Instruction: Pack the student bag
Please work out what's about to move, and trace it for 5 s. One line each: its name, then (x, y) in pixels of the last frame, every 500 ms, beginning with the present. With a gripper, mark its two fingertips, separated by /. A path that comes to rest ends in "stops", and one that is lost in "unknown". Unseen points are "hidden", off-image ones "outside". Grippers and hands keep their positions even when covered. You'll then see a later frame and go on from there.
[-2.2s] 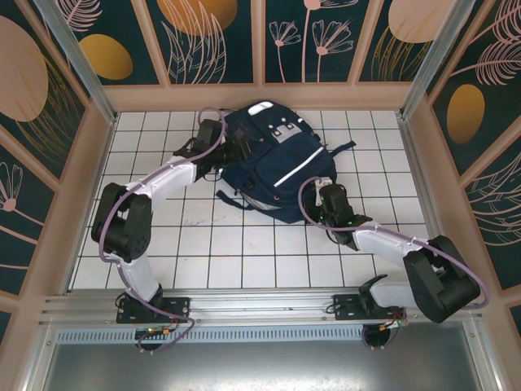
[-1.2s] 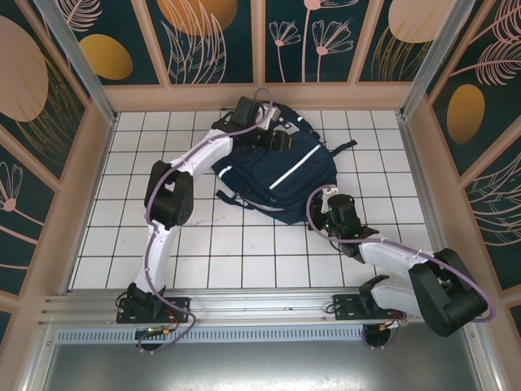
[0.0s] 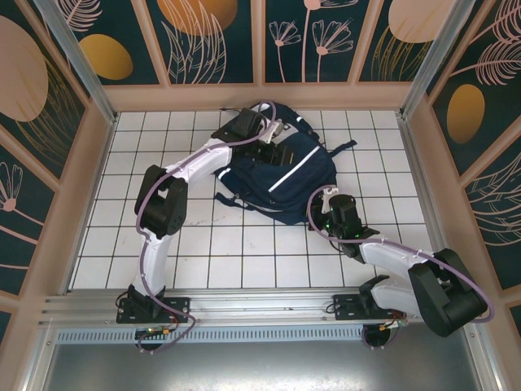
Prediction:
left gripper: (292, 157)/(289, 161) (297, 163)/(293, 167) (302, 169)/(298, 172) (304, 163)/(300, 166) (305, 157)/(303, 161) (307, 152)/(306, 155) (307, 152)/(305, 155) (302, 154)/(300, 157) (298, 153)/(296, 157) (296, 152)/(294, 155) (294, 151)/(292, 154)
right gripper: (310, 214)/(313, 212) (311, 215)/(314, 213) (311, 216)/(314, 213) (301, 213)/(304, 210) (291, 210)/(294, 207) (273, 212)/(277, 209) (283, 204)/(287, 206) (302, 192)/(312, 201) (307, 175)/(319, 187) (303, 162)/(315, 176) (301, 158)/(311, 170)

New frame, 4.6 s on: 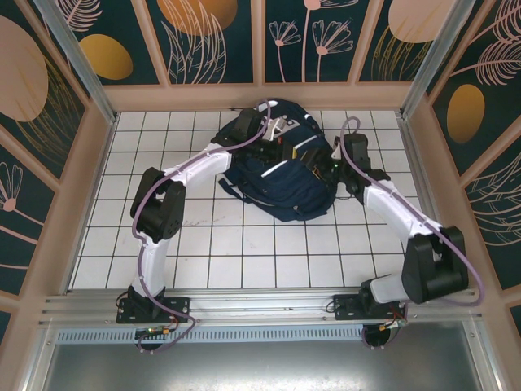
navy blue backpack: (277, 160) (273, 157) (270, 156) (261, 151) (257, 149) (255, 149) (253, 149) (252, 150) stops
left gripper: (296, 152)/(294, 155) (291, 150)/(289, 154) (265, 148)/(261, 156) (276, 189)/(269, 197) (279, 193)/(274, 199) (274, 192)/(270, 197) (265, 193)/(263, 198) (258, 194)/(256, 198) (257, 194)/(255, 198) (261, 195)/(259, 198) (257, 197)/(256, 201)
right gripper: (302, 159)/(314, 173) (301, 158)/(310, 168) (297, 151)/(304, 162) (284, 144)/(290, 156) (278, 142)/(285, 156) (276, 143)/(284, 156) (275, 146)/(282, 157) (273, 148)/(279, 158) (271, 152)/(276, 160) (270, 158)/(274, 163) (271, 158)/(278, 166)

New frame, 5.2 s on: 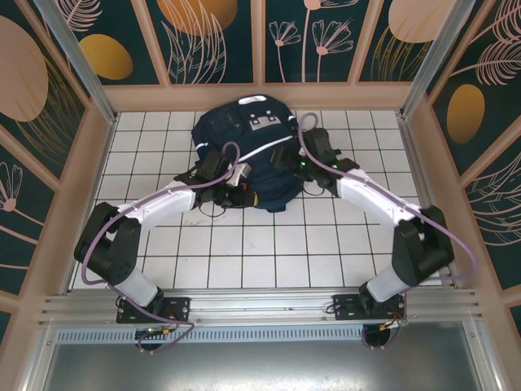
navy blue backpack: (249, 152) (256, 152) (257, 152) (259, 152) (261, 152) (261, 152) (259, 156) (252, 167) (247, 177) stops
left gripper: (257, 198)/(256, 201) (278, 200)/(277, 204) (275, 202)/(273, 205) (269, 202)/(267, 205) (256, 197)/(252, 202) (251, 191)/(248, 196) (244, 182)/(241, 189) (229, 164)/(224, 176) (205, 155)/(204, 168) (145, 182)/(173, 177) (128, 186)/(169, 178)
right gripper: (272, 158)/(280, 167) (282, 178)/(296, 200) (288, 183)/(299, 197) (295, 186)/(302, 194) (301, 183)/(306, 190) (297, 186)/(303, 193) (288, 193)/(294, 199) (255, 215)/(265, 220) (244, 224)/(260, 229) (318, 181)/(355, 189) (353, 182)/(395, 194)

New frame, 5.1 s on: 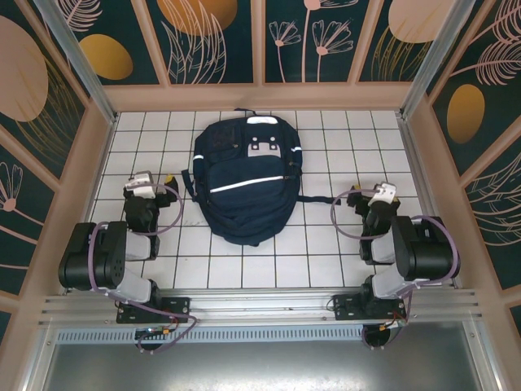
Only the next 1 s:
right gripper: (355, 188)/(396, 200) (353, 176)/(392, 181) (353, 176)/(392, 181)

